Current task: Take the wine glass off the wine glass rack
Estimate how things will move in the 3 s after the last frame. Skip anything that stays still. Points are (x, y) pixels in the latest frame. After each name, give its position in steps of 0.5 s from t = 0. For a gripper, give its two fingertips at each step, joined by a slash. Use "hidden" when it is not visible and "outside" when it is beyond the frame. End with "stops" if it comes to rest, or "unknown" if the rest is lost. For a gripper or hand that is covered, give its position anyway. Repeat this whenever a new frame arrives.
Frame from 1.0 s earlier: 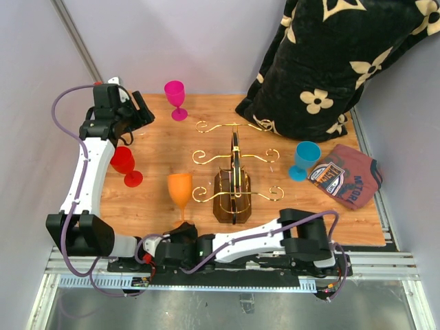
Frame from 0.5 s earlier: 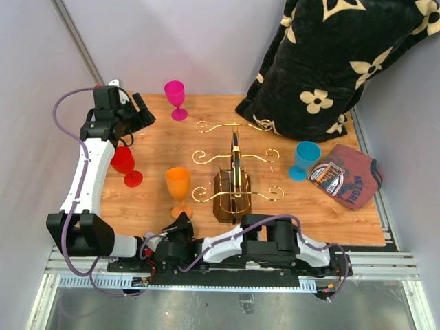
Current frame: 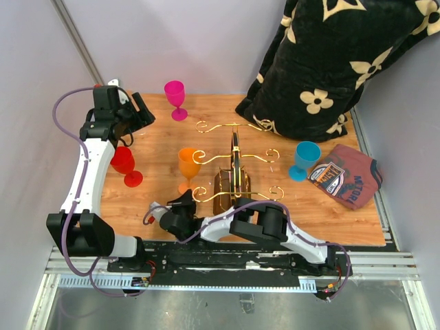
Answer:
orange plastic wine glass: (189, 167) (184, 168) (183, 175) (181, 178) stops
robot's right gripper: (189, 192)/(189, 191) (190, 193)/(191, 187) (186, 203)/(187, 193) (184, 220)/(188, 203) (208, 256)/(208, 231) (205, 192)/(219, 162) (286, 103)/(316, 101)

